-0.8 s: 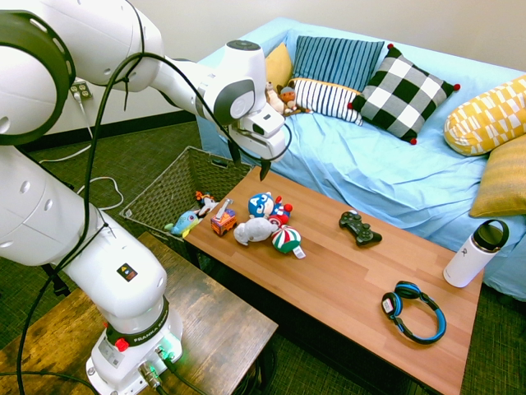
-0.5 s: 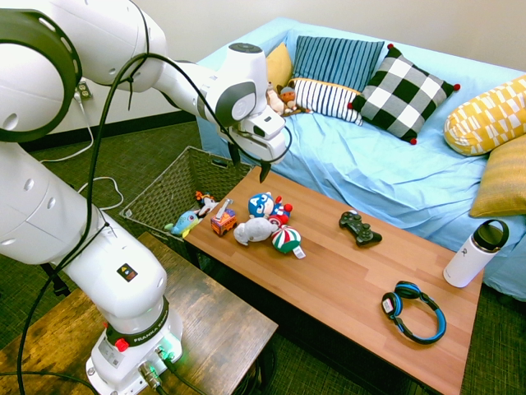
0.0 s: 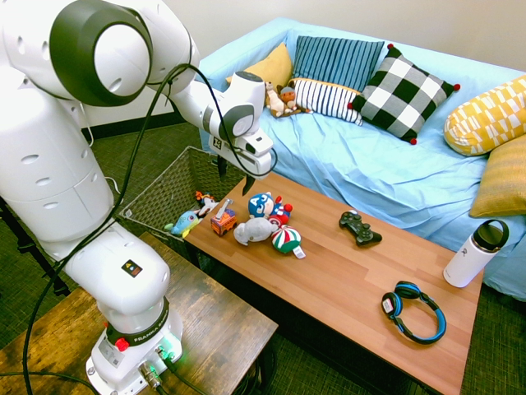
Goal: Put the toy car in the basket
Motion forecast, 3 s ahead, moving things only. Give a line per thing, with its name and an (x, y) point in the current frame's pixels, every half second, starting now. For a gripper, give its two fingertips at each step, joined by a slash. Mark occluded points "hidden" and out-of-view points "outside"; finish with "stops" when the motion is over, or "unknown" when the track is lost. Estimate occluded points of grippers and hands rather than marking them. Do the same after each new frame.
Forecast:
orange toy fire truck: (224, 220) (224, 220) (224, 220) (223, 220) (219, 215) (193, 177) (180, 154)
gripper: (243, 192)/(224, 179) (228, 208)/(210, 195) (231, 224)/(215, 212) (232, 226)/(217, 214) (230, 220)/(218, 212) (201, 175)/(191, 170) (185, 155)/(175, 153)

